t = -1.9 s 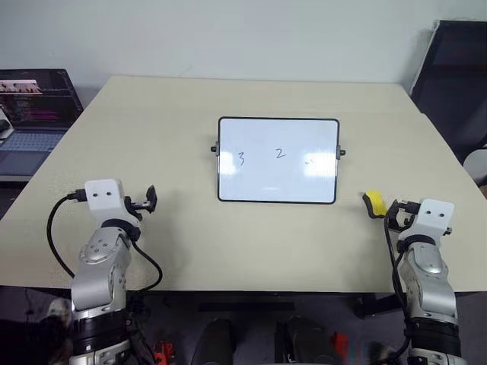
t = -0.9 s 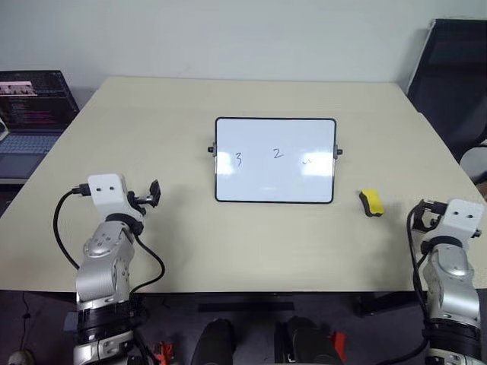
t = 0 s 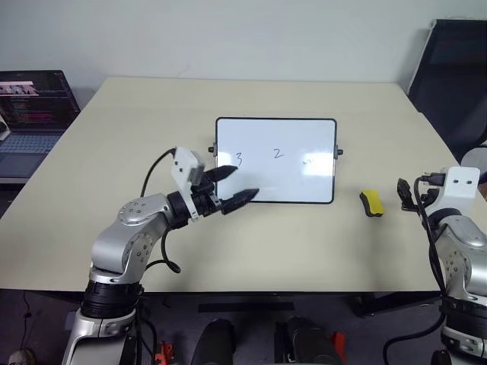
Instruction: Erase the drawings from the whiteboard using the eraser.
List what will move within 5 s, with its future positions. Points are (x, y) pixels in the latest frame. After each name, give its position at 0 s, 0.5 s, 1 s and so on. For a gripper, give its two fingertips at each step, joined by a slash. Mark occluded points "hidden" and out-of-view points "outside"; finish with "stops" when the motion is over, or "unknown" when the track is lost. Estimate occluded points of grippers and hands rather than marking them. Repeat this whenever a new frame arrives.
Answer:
yellow and black eraser: (373, 203) (373, 203) (373, 203) (373, 203) (373, 203) (373, 203) (373, 202) (371, 181) (356, 160) (324, 147) (314, 158)
left gripper: (237, 167)/(259, 189) (259, 179)/(273, 209) (262, 181)/(275, 212) (259, 180)/(272, 212) (258, 180)/(270, 211) (258, 180)/(270, 211) (258, 180)/(270, 211) (252, 172)/(268, 201) (247, 164)/(268, 189) (249, 161)/(271, 186) (250, 159)/(272, 183)
right gripper: (399, 179)/(435, 178) (377, 185)/(411, 184) (361, 189)/(394, 187) (355, 191)/(387, 187) (354, 194)/(387, 190) (354, 195)/(387, 191) (360, 194)/(382, 192) (360, 173)/(379, 172) (344, 153)/(365, 152) (312, 141)/(332, 139) (303, 153)/(323, 151)

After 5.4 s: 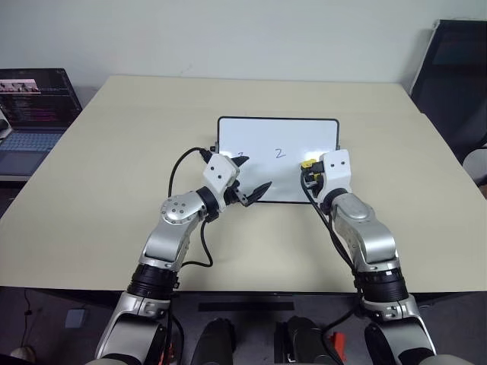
yellow and black eraser: (311, 172) (319, 154) (312, 158) (315, 174) (318, 173) (314, 161) (312, 155) (311, 148) (289, 142) (280, 147) (289, 164)
left gripper: (250, 157)/(272, 182) (249, 156)/(272, 181) (248, 153)/(272, 178) (249, 154)/(272, 179) (249, 155)/(273, 179) (248, 154)/(272, 179) (236, 152)/(262, 174) (223, 150)/(251, 170) (219, 154)/(248, 172) (220, 157)/(249, 174) (220, 158)/(249, 175)
right gripper: (301, 167)/(320, 165) (308, 149)/(327, 147) (302, 154)/(321, 152) (304, 171)/(323, 168) (307, 169)/(326, 167) (303, 157)/(322, 155) (301, 151)/(320, 148) (299, 145)/(318, 141) (277, 142)/(295, 134) (269, 147)/(286, 138) (278, 165)/(295, 156)

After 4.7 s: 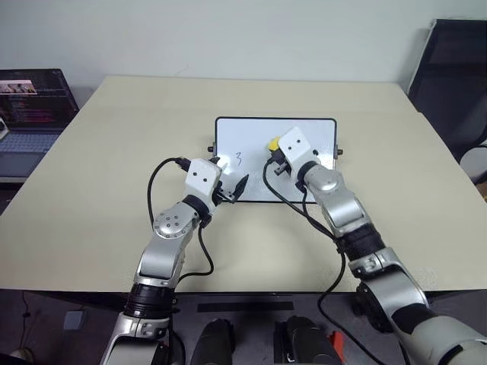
yellow and black eraser: (279, 149) (293, 169) (301, 167) (309, 172) (300, 172) (290, 171) (269, 153) (245, 157) (247, 162) (254, 173) (252, 153)
left gripper: (220, 157)/(249, 174) (221, 158)/(250, 175) (221, 158)/(250, 175) (216, 159)/(245, 176) (210, 160)/(240, 176) (204, 161)/(235, 176) (204, 160)/(236, 176) (199, 167)/(229, 181) (196, 167)/(227, 181) (194, 166)/(226, 180) (195, 162)/(227, 176)
right gripper: (269, 150)/(285, 141) (283, 169)/(300, 160) (290, 167)/(307, 159) (299, 173)/(313, 164) (290, 173)/(301, 163) (280, 174)/(290, 161) (259, 155)/(270, 143) (236, 159)/(248, 148) (238, 164)/(250, 153) (245, 175)/(258, 164) (242, 155)/(255, 144)

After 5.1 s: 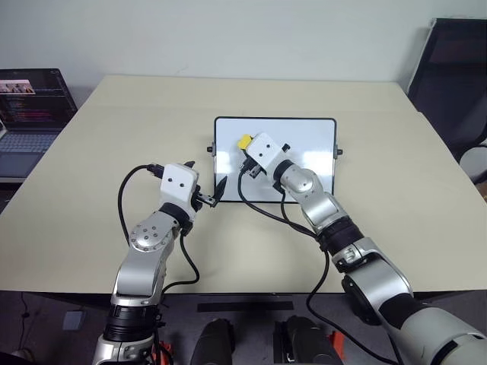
yellow and black eraser: (250, 147) (247, 164) (245, 159) (239, 150) (252, 159) (275, 162) (297, 165) (362, 176) (388, 198) (385, 200) (382, 202)
left gripper: (195, 161)/(227, 176) (195, 167)/(227, 180) (197, 166)/(228, 180) (199, 166)/(230, 181) (207, 167)/(237, 182) (222, 169)/(250, 186) (236, 170)/(263, 189) (280, 180)/(299, 208) (309, 187)/(322, 221) stops
right gripper: (241, 149)/(254, 138) (237, 167)/(250, 156) (236, 162)/(249, 151) (230, 152)/(242, 141) (243, 162)/(256, 151) (264, 164)/(279, 154) (286, 167)/(302, 157) (350, 173)/(369, 168) (374, 193)/(395, 190) (370, 194)/(395, 191) (366, 195)/(395, 191)

